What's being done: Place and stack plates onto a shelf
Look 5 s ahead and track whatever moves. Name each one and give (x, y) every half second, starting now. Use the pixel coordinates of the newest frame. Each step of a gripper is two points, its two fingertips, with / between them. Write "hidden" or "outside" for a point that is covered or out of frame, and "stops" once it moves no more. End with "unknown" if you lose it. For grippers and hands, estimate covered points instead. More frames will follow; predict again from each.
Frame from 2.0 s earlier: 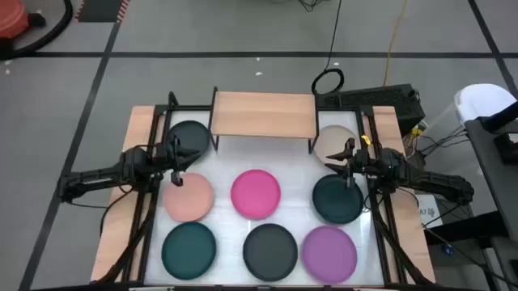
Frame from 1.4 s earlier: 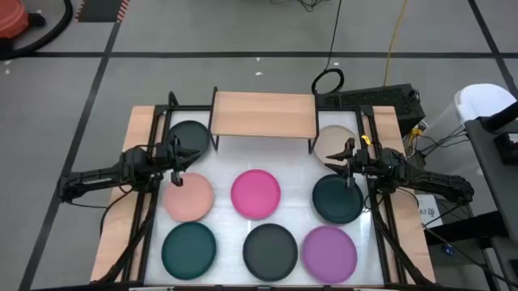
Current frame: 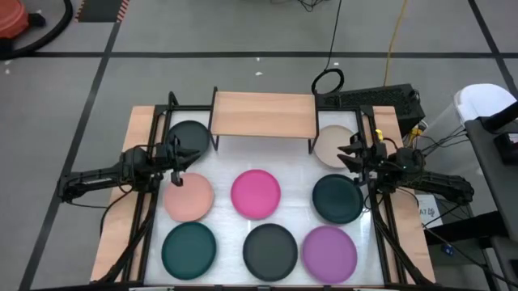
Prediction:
beige plate: (335, 146) (335, 146) (335, 146) (335, 146) (335, 146) (335, 146) (337, 144) (341, 137) (339, 111) (301, 102) (289, 113)
robot's right gripper: (335, 156)/(334, 150) (336, 153)/(335, 148) (321, 166)/(320, 160) (306, 179)/(305, 173) (308, 173)/(310, 167) (323, 165)/(326, 161) (325, 162)/(328, 158) (329, 154)/(329, 154) (327, 122)/(327, 122) (287, 129)/(287, 129) (282, 139)/(282, 139)

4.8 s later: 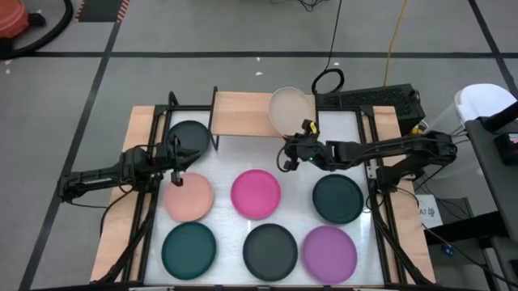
robot's left gripper: (200, 152)/(201, 156) (200, 152)/(201, 156) (200, 152)/(201, 156) (200, 152)/(201, 156) (200, 152)/(201, 156) (197, 148)/(197, 152) (140, 126)/(139, 130) (193, 110)/(194, 114) (235, 126)/(237, 130) (230, 130)/(232, 135) (236, 182)/(235, 186)
robot's right gripper: (284, 136)/(284, 136) (281, 138)/(282, 137) (280, 139)/(282, 135) (307, 147)/(309, 143) (317, 163)/(318, 160) stops

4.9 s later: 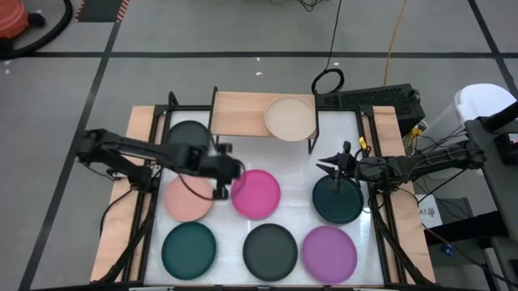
bright pink plate: (256, 194) (256, 194) (256, 194) (255, 194) (254, 195) (254, 195) (257, 190) (261, 184) (262, 181) (261, 179) (267, 176)
robot's left gripper: (239, 173)/(239, 177) (234, 201)/(232, 205) (242, 206)/(240, 209) (242, 207)/(240, 210) (244, 210)/(242, 214) (241, 217)/(239, 221) (244, 208)/(242, 212) (242, 202)/(241, 205) (247, 200)/(246, 203) (253, 199)/(251, 202) (252, 193)/(251, 197)

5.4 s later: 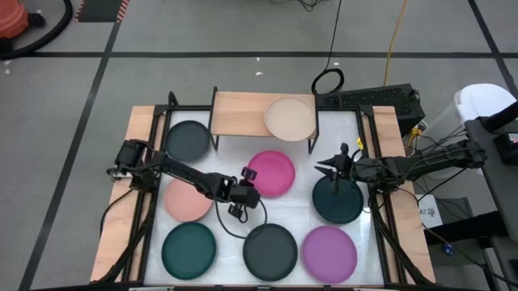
bright pink plate: (271, 174) (270, 172) (273, 152) (282, 108) (294, 115) (292, 116) (287, 115) (284, 117) stops
robot's left gripper: (255, 190)/(253, 193) (259, 192)/(259, 193) (263, 181)/(263, 181) (275, 135)/(275, 135) (283, 137)/(282, 138) (281, 135)/(281, 136) (277, 134)/(277, 135) (282, 128)/(280, 137) (280, 115)/(282, 126) (266, 155)/(267, 160) (257, 154)/(259, 158)

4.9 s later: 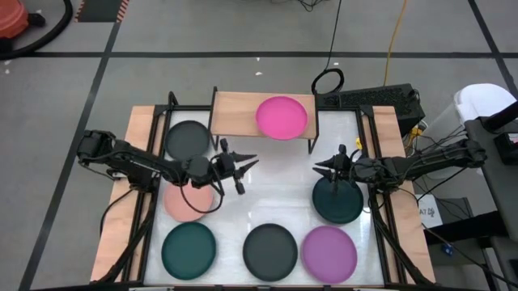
dark teal plate: (338, 199) (338, 199) (338, 199) (338, 199) (333, 197) (322, 197) (308, 193) (298, 159) (289, 121) (283, 113) (282, 116)
robot's right gripper: (313, 168)/(314, 165) (306, 179)/(306, 176) (321, 183)/(321, 179) (322, 178)/(323, 174) (321, 177)/(324, 169) (320, 178)/(322, 173) (313, 173)/(313, 173) (308, 143)/(308, 143) (308, 97)/(308, 97) (302, 94)/(304, 93) (303, 117)/(307, 110)

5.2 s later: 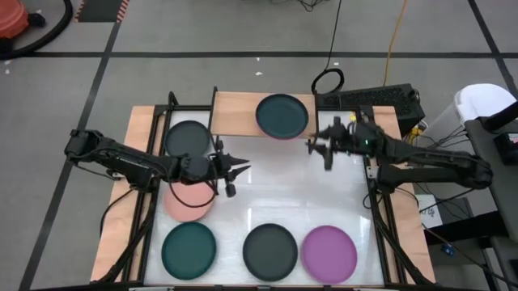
teal green plate: (189, 251) (189, 251) (189, 251) (189, 251) (189, 251) (189, 251) (189, 251) (189, 251) (191, 255) (205, 259) (220, 257)
robot's left gripper: (250, 162)/(251, 166) (238, 193)/(238, 197) (226, 216)/(225, 220) (211, 236)/(209, 240) (214, 228)/(213, 232) (214, 229)/(212, 232) (213, 229)/(211, 232) (213, 232)/(211, 235) (212, 232)/(210, 235) (214, 236)/(214, 236) (243, 215)/(243, 215)
robot's right gripper: (306, 143)/(308, 135) (312, 162)/(313, 155) stops

